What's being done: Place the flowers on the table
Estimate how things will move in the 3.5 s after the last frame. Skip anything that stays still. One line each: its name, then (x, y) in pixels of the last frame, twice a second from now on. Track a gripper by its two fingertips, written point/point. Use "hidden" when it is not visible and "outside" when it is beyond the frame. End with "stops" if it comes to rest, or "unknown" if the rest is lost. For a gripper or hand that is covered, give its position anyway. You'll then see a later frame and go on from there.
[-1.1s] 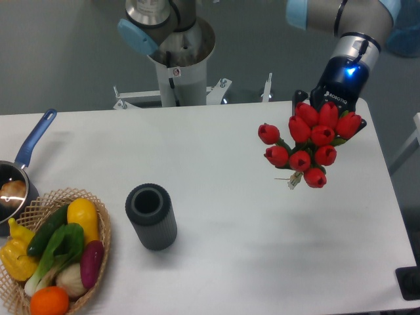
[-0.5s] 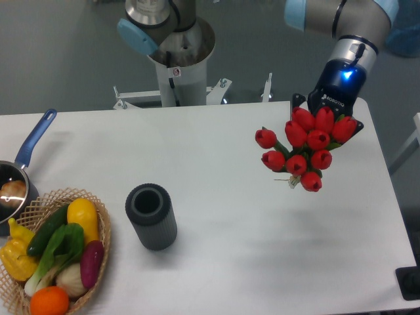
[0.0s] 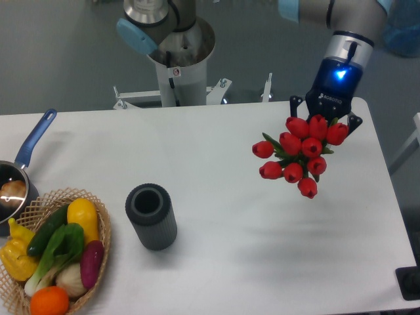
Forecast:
red tulip bouquet: (301, 154) (289, 163) (272, 175) (261, 183) (250, 192) (245, 200) (244, 203) (244, 203)
gripper: (317, 159)/(298, 153) (310, 156)/(292, 151) (299, 166)/(282, 160) (282, 179)/(267, 172) (272, 189)/(258, 182) (260, 197)/(246, 189) (269, 199)/(243, 184) (294, 186)/(258, 172)

